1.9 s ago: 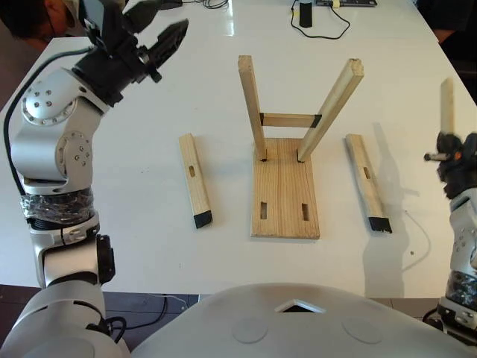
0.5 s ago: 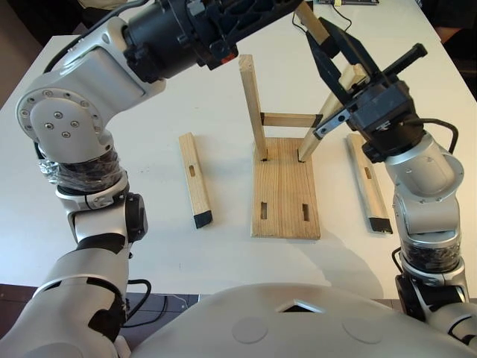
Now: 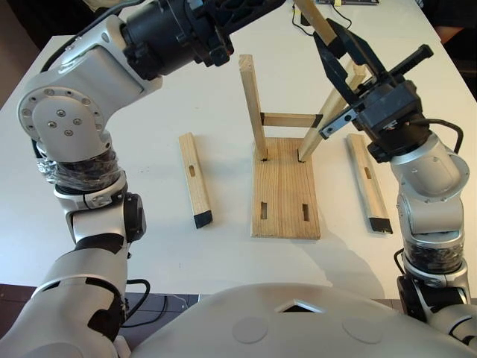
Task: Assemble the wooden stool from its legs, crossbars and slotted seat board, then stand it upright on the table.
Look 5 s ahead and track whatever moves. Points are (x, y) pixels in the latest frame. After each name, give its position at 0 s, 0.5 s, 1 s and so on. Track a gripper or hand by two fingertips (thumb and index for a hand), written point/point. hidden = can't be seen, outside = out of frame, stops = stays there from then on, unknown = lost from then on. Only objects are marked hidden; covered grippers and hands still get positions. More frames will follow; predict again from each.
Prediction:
short wooden crossbar: (309, 10) (306, 18) (235, 33) (155, 113) (181, 163) (182, 160) (183, 157) (184, 156) (184, 159) (185, 160) (181, 155)
left gripper: (283, 0)/(301, 0) (291, 0)/(310, 0) (225, 27)/(238, 35) (167, 103)/(171, 120) (188, 154)/(191, 168) (189, 151)/(192, 165) (190, 147)/(193, 162) (190, 147)/(194, 161) (191, 151)/(195, 164) (192, 153)/(196, 165) (190, 155)/(196, 168)
right gripper: (313, 31)/(327, 18) (312, 42)/(326, 26) (379, 26)/(394, 16) (454, 0)/(476, 0) (437, 1)/(473, 0) (431, 5)/(462, 0) (425, 8)/(451, 0) (422, 11)/(444, 0) (421, 11)/(444, 0) stops
hand on the right: outside outside outside outside outside outside outside outside (350, 19)/(332, 25) (341, 24)/(328, 29) (346, 33)/(338, 41)

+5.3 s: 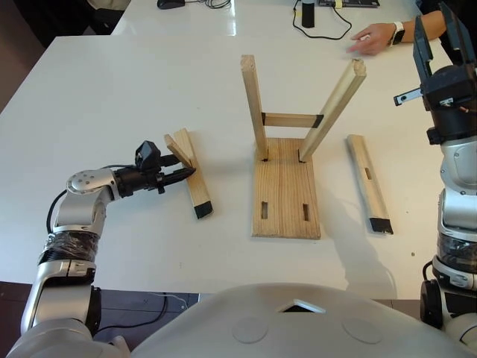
slotted wooden leg: (193, 173) (192, 171) (192, 171) (192, 171) (189, 171) (186, 172) (187, 172) (187, 172) (188, 173) (205, 103) (222, 33)
left gripper: (188, 157)/(196, 170) (186, 100)/(198, 118) (182, 64)/(195, 81) (188, 40)/(202, 59) (184, 88)/(195, 108) (173, 184)/(178, 204) (157, 144)/(164, 165) (172, 155)/(178, 176) (175, 169)/(179, 188) (196, 95)/(206, 124) (218, 21)/(233, 59)
right gripper: (418, 15)/(441, 2) (417, 13)/(440, 0) (414, 12)/(437, 0) (410, 17)/(433, 4) (412, 23)/(435, 11) (417, 31)/(440, 20) (418, 36)/(441, 25) (408, 35)/(431, 24) (402, 31)/(424, 20) (382, 30)/(400, 14) (361, 29)/(377, 8)
hand on the right: (351, 38)/(347, 50) (344, 33)/(333, 37) (344, 33)/(332, 37) (343, 33)/(332, 37) (344, 32)/(334, 34) (345, 31)/(338, 31) stops

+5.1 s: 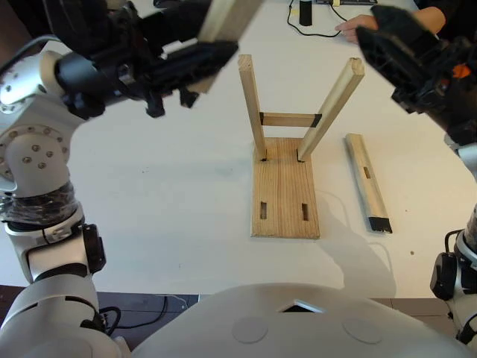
short wooden crossbar: hidden hidden (227, 41) (247, 68) (279, 112) (302, 155) (293, 184) (294, 186) (287, 178) stops
slotted wooden leg: (226, 19) (281, 43) (336, 67) (365, 95) (378, 126) (381, 157) (354, 182) (352, 184) (341, 178) stops
stool seat board with two legs and crossbar: (290, 157) (290, 157) (290, 157) (290, 157) (290, 157) (290, 157) (291, 155) (296, 148) (285, 145) (289, 142) (289, 142)
left gripper: (222, 6)/(238, 46) (243, 47)/(256, 88) (264, 89)/(274, 130) (263, 120)/(270, 158) (246, 145)/(252, 178) (233, 164)/(237, 192) (230, 159)/(235, 185) (230, 158)/(235, 183) (232, 158)/(236, 183) (230, 165)/(235, 189) (233, 168)/(240, 192)
right gripper: (357, 28)/(372, 7) (334, 62)/(344, 31) (312, 95)/(316, 55) (313, 125)/(315, 86) (331, 153)/(332, 120) (342, 181)/(341, 153) (326, 202)/(326, 176) (326, 202)/(325, 178) (316, 195)/(316, 172) (341, 199)/(344, 176) (347, 198)/(357, 182)
hand on the right: (342, 29)/(335, 28) (342, 29)/(336, 29) (343, 30)/(336, 29) (342, 30)/(336, 29) (341, 31)/(336, 29) (341, 31)/(336, 28) (342, 31)/(337, 29) (341, 32)/(335, 30) (336, 40)/(330, 36) (344, 32)/(338, 30) (343, 32)/(337, 30)

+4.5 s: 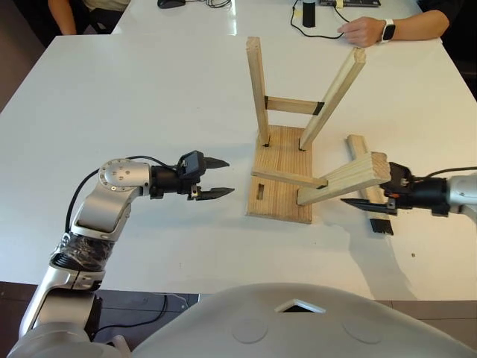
slotted wooden leg: (369, 183) (366, 179) (364, 176) (387, 126) (417, 28) (326, 30) (274, 59) (221, 58) (169, 57) (174, 94) (217, 156)
left gripper: (230, 165)/(235, 189) (233, 168)/(240, 192) (236, 171)/(245, 194) (221, 146)/(234, 169) (195, 74)/(216, 92) (234, 1)/(263, 9) (254, 8)/(288, 48) (221, 12)/(243, 51) (188, 16)/(198, 55) (197, 64)/(200, 98) (233, 141)/(233, 166)
right gripper: (341, 199)/(344, 176) (347, 198)/(357, 182) (354, 196)/(371, 187) (375, 154)/(402, 150) (394, 75)/(430, 63) (325, 96)/(350, 53) (321, 131)/(341, 89) (348, 116)/(367, 80) (375, 101)/(393, 70) (376, 109)/(392, 83) (359, 133)/(373, 110)

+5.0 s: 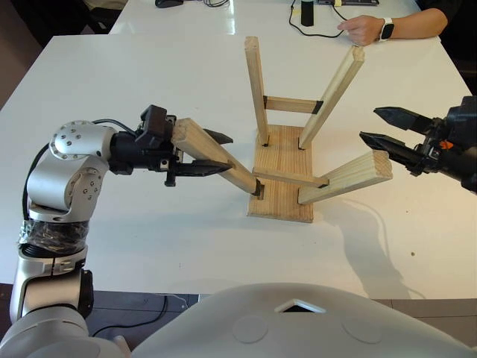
short wooden crossbar: (290, 177) (291, 173) (291, 168) (292, 167) (293, 167) (302, 157) (311, 132) (309, 131) (308, 129) (299, 128) (291, 126)
slotted wooden leg: (346, 177) (345, 173) (345, 168) (345, 167) (346, 169) (355, 154) (357, 119) (353, 118) (352, 116) (343, 115) (335, 113)
slotted wooden leg: (217, 156) (226, 151) (235, 147) (240, 148) (246, 151) (260, 145) (273, 127) (272, 128) (271, 124) (262, 120) (254, 117)
stool seat board with two legs and crossbar: (289, 142) (291, 139) (292, 136) (294, 135) (295, 136) (298, 127) (296, 108) (294, 109) (294, 107) (289, 105) (284, 103)
left gripper: (233, 141)/(233, 166) (244, 137)/(242, 161) (254, 133)/(252, 156) (260, 136)/(258, 159) (266, 141)/(263, 164) (277, 134)/(277, 156) (286, 114)/(292, 133) (283, 114)/(289, 134) (283, 112)/(289, 131) (276, 110)/(280, 129) (269, 108)/(273, 127)
right gripper: (359, 133)/(373, 110) (355, 137)/(370, 114) (350, 140)/(366, 118) (346, 142)/(363, 120) (345, 141)/(362, 120) (359, 87)/(388, 70) (350, 22)/(395, 20) (282, 112)/(308, 101) outside outside (346, 84)/(374, 69)

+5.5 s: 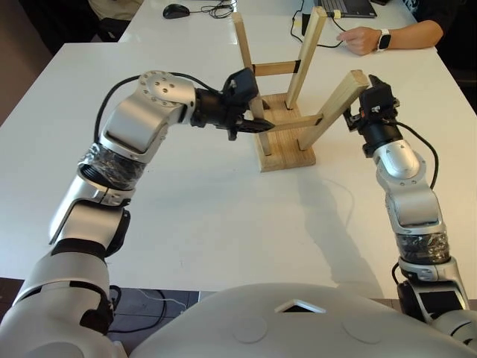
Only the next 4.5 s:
short wooden crossbar: (291, 124) (287, 121) (282, 118) (293, 124) (307, 133) (312, 135) (311, 134) (316, 130) (320, 122) (317, 116)
slotted wooden leg: (333, 110) (329, 106) (324, 102) (326, 104) (330, 107) (330, 107) (327, 105) (324, 100) (317, 101) (309, 108)
slotted wooden leg: (256, 116) (251, 113) (246, 110) (267, 130) (295, 155) (305, 165) (305, 163) (320, 152) (342, 126) (339, 110)
stool seat board with two legs and crossbar: (282, 102) (278, 99) (274, 95) (262, 112) (249, 133) (243, 141) (241, 141) (246, 141) (255, 144) (254, 147)
left gripper: (270, 107)/(275, 126) (265, 105)/(270, 123) (260, 102)/(265, 121) (272, 121)/(276, 143) (288, 146)/(291, 171) (267, 150)/(273, 174) (222, 139)/(231, 161) (200, 146)/(211, 166) (206, 168)/(215, 189) (203, 172)/(211, 195)
right gripper: (342, 88)/(369, 75) (337, 86)/(364, 72) (333, 84)/(359, 68) (335, 102)/(359, 86) (338, 126)/(361, 109) (334, 151)/(353, 134) (324, 178)/(339, 160) (323, 193)/(336, 174) (337, 189)/(348, 168) (343, 188)/(354, 165)
hand on the right: (343, 39)/(337, 37) (346, 35)/(340, 34) (348, 32)/(342, 31) (348, 31)/(342, 29) (348, 30)/(342, 28) stops

